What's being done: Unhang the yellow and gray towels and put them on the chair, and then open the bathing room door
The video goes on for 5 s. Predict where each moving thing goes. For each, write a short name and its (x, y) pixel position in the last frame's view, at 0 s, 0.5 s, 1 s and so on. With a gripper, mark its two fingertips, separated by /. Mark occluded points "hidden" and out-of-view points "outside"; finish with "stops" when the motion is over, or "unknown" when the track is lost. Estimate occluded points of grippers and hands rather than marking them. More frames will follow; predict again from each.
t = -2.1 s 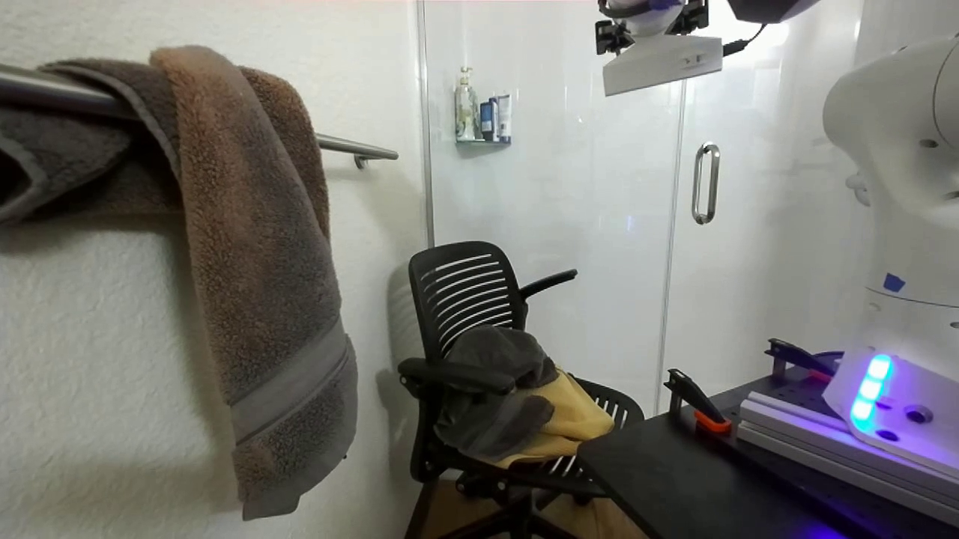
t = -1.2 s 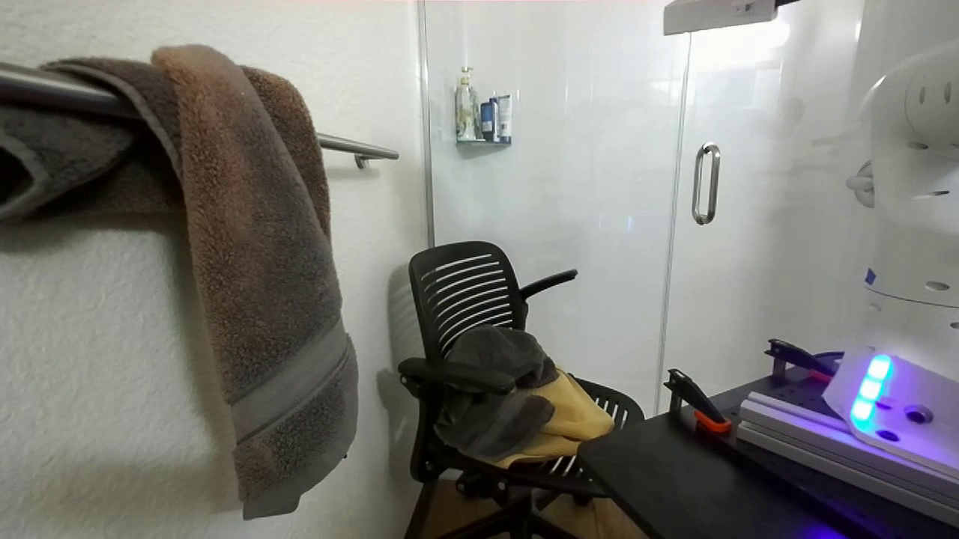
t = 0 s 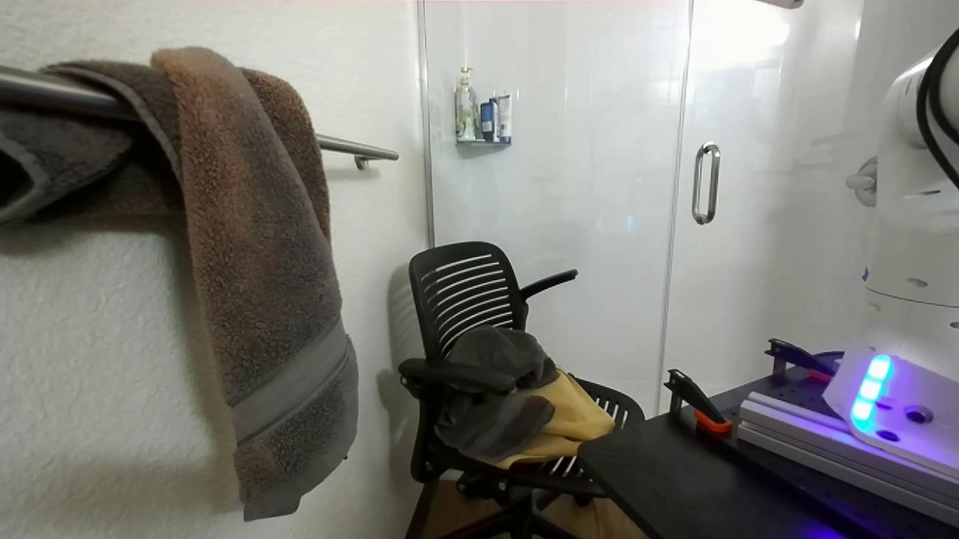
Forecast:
gripper: outside outside (883, 38)/(864, 26) (818, 99)/(804, 86) (847, 111)/(847, 90) (849, 100)/(853, 77) (822, 123)/(846, 104) (777, 134)/(802, 121) (773, 135)/(796, 121) (745, 141)/(774, 132) (726, 161)/(754, 153)

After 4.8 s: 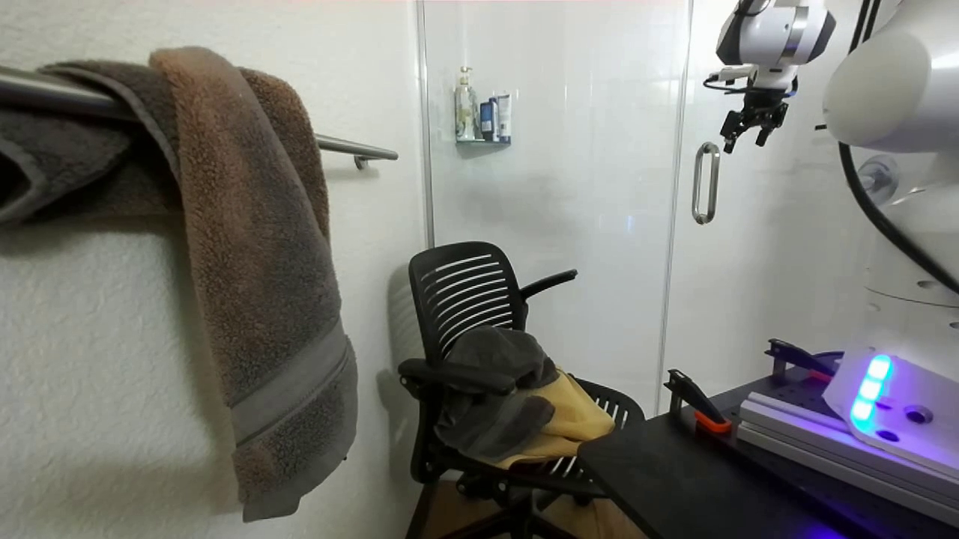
gripper: (730, 152)/(758, 144) (723, 164)/(751, 156) (717, 152)/(745, 148) (718, 155)/(746, 151) (708, 165)/(736, 164) (703, 165)/(729, 164) (708, 168)/(721, 167) (709, 169)/(716, 168) (747, 165)/(752, 164) (824, 139)/(827, 138) (780, 143)/(802, 137)

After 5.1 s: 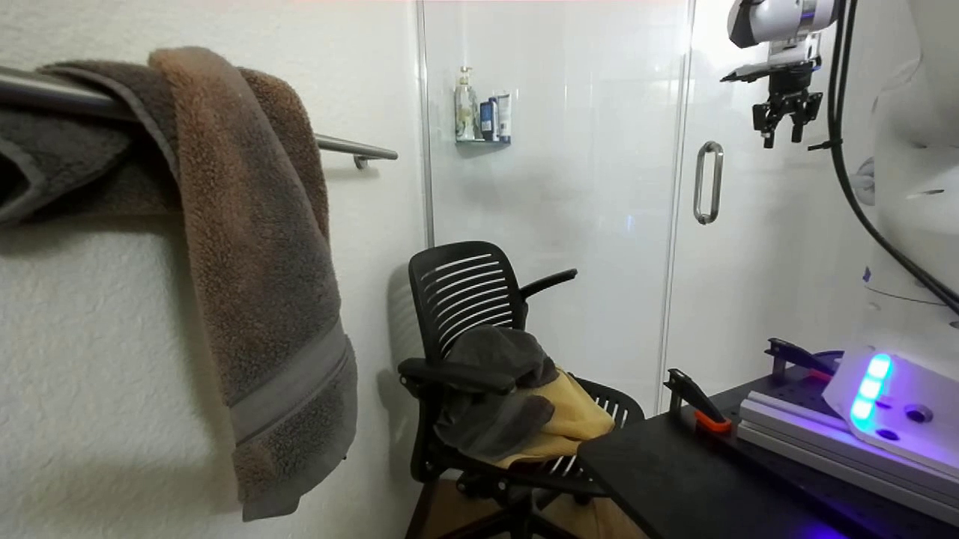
gripper: (772, 146)/(796, 141) (736, 161)/(766, 150) (723, 172)/(754, 159) (723, 177)/(756, 165) (734, 137)/(769, 126) (735, 140)/(771, 135) (749, 177)/(783, 175) (720, 180)/(750, 176) (712, 182)/(741, 178) (702, 177)/(730, 173) (709, 179)/(723, 178)

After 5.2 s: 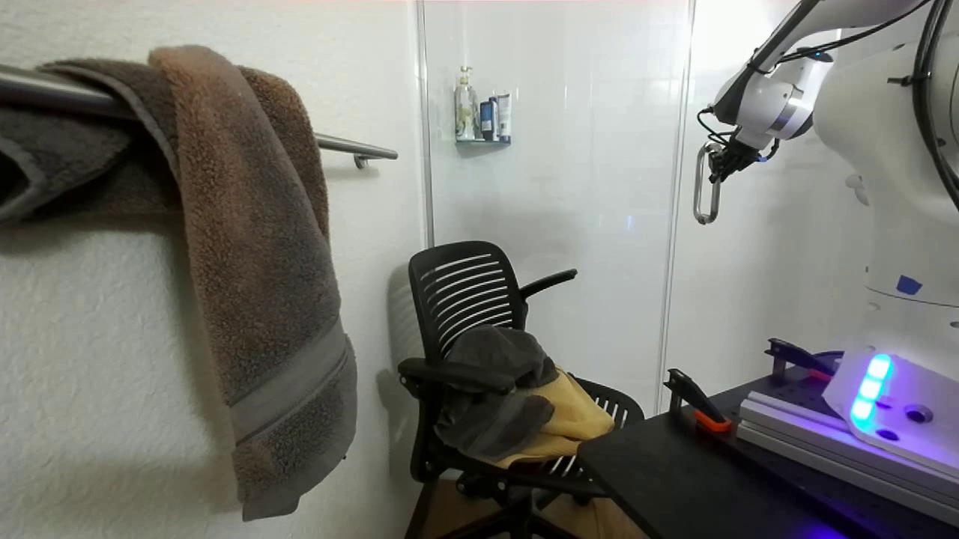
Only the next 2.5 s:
glass shower door: (779, 220) (781, 220) (785, 222) (792, 223) (800, 225) (810, 226)
gripper: (713, 179)/(720, 178) (718, 179)/(725, 179) (726, 179)/(734, 179) (739, 179)/(747, 178) (759, 179)/(768, 178) (777, 179)/(787, 178)

